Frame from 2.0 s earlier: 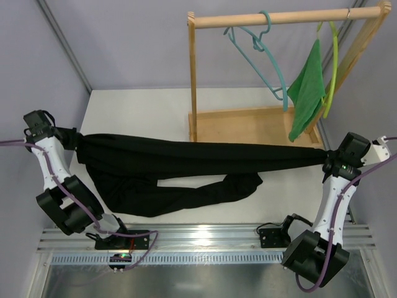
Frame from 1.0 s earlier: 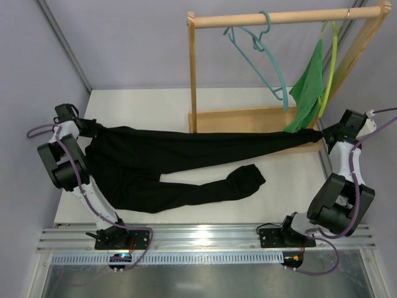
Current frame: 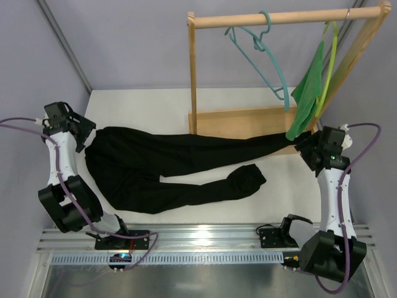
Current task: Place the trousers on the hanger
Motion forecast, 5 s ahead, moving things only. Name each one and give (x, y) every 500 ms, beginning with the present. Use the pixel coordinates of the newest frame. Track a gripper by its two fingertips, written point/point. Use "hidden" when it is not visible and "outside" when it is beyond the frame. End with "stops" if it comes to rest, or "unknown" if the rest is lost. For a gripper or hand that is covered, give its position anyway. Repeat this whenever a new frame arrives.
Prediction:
robot's left gripper: (85, 145)/(94, 129) (112, 169)/(120, 154) (123, 166)/(131, 153) (117, 170)/(125, 155) (96, 178)/(104, 161) (92, 186)/(99, 168) (91, 185)/(94, 167) (91, 175)/(92, 158) (91, 168)/(91, 168) (92, 179)/(92, 179) (95, 179)/(95, 179)
robot's right gripper: (296, 148)/(304, 159) (260, 174)/(269, 181) (256, 181)/(264, 187) (279, 172)/(279, 172) (261, 181)/(270, 188) (275, 176)/(275, 176) (297, 175)/(297, 175) (297, 176)/(297, 176) (302, 175)/(302, 175) (299, 160)/(307, 171) (279, 167)/(284, 174)

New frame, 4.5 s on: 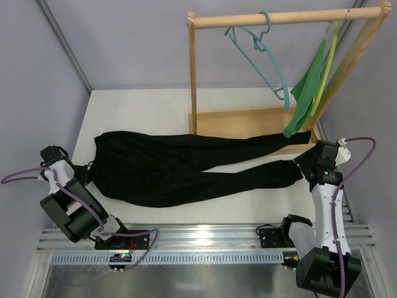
black trousers: (182, 166) (182, 166) (182, 166) (183, 168) (184, 170) (184, 172) (185, 174) (186, 174) stops
robot's left gripper: (92, 179)/(92, 179) (95, 179)/(95, 179) (96, 178)/(96, 178) (96, 178)/(96, 178) (96, 179)/(96, 179) (93, 188)/(93, 187) (85, 196)/(88, 187) (83, 180)/(88, 164) (89, 189)/(97, 174) (81, 201)/(86, 185) (94, 187)/(99, 175)
robot's right gripper: (299, 160)/(307, 171) (279, 167)/(284, 174) (279, 161)/(283, 167) (280, 164)/(284, 170) (291, 158)/(291, 158) (305, 181)/(305, 181) (310, 196)/(313, 206) (300, 174)/(303, 186) (300, 190)/(305, 202) (310, 187)/(315, 198) (306, 168)/(312, 179)

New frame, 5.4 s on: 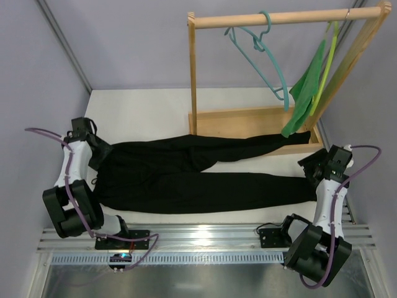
robot's left gripper: (102, 166)/(111, 155) (100, 158)/(109, 145) (97, 164)/(103, 155) (95, 163)/(95, 162) (92, 159)/(92, 159) (89, 156)/(89, 156) (91, 153)/(96, 147) (100, 148)/(108, 136) (112, 149)/(120, 137) (114, 149)/(123, 136) (107, 147)/(116, 132)
robot's right gripper: (299, 163)/(306, 173) (297, 145)/(303, 156) (294, 139)/(301, 149) (291, 137)/(298, 148) (290, 139)/(293, 143) (297, 142)/(297, 142) (295, 169)/(296, 170) (303, 156)/(308, 165) (295, 149)/(297, 163) (301, 150)/(302, 162) (300, 155)/(300, 156)

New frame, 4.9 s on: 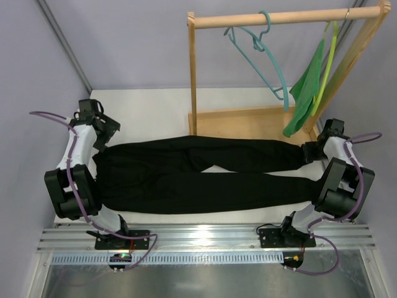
robot's left gripper: (108, 147)/(118, 131) (103, 152)/(109, 135) (105, 147)/(106, 137) (106, 152)/(107, 145) (103, 150)/(105, 141) (104, 157)/(106, 148) (106, 149)/(106, 149) (100, 132)/(100, 131) (101, 133)/(102, 131) (100, 138)/(103, 130) (101, 143)/(104, 135)
robot's right gripper: (300, 154)/(300, 157) (298, 153)/(298, 153) (297, 152)/(297, 152) (295, 152)/(295, 152) (296, 152)/(296, 152) (297, 151)/(297, 151) (298, 146)/(298, 146) (308, 121)/(308, 121) (305, 131)/(305, 131) (299, 133)/(299, 133) (300, 134)/(300, 134)

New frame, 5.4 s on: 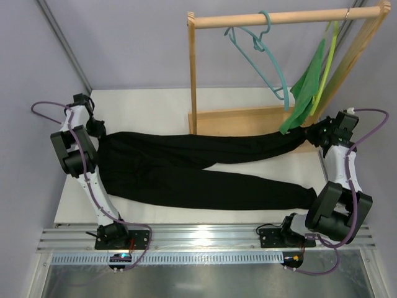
black trousers: (190, 171) (190, 166) (192, 172) (193, 178) (194, 185) (195, 189) (195, 189) (196, 190) (197, 190) (195, 186) (194, 182)
lime green hanger: (326, 65) (327, 65) (329, 64) (331, 63) (332, 62) (332, 60) (334, 59) (335, 58) (336, 57) stops
robot's left gripper: (105, 139)/(105, 138) (99, 130)/(99, 130) (96, 130)/(96, 130) (89, 140)/(89, 140) (88, 165)/(88, 165) (84, 180)/(86, 173) (89, 158)/(93, 150) (96, 184)/(99, 177) (97, 191)/(99, 187) (102, 174)/(103, 170) (86, 158)/(92, 148)
robot's right gripper: (302, 130)/(302, 130) (323, 129)/(323, 129) (323, 150)/(323, 150) (323, 170)/(323, 170) (321, 189)/(321, 189) (322, 183)/(324, 190) (282, 152)/(290, 160) (206, 167)/(213, 165) (187, 190)/(193, 185) (184, 180)/(190, 175) (178, 175)/(182, 171)

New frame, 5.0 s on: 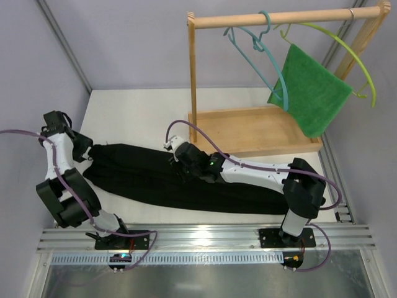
robot's left gripper: (86, 158)/(92, 148) (94, 164)/(98, 157) (100, 165)/(100, 165) (101, 160)/(101, 160) (100, 159)/(100, 159) (99, 156)/(99, 156) (95, 158)/(95, 158) (100, 167)/(103, 160) (98, 166)/(102, 160) (101, 158)/(101, 158) (97, 157)/(97, 157)
robot's right gripper: (178, 175)/(182, 171) (182, 181)/(185, 178) (184, 184)/(186, 181) (188, 184)/(191, 180) (188, 181)/(191, 177) (190, 178)/(190, 178) (188, 186)/(188, 186) (186, 194)/(186, 194) (185, 195)/(185, 195) (185, 195)/(185, 195) (181, 197)/(181, 197)

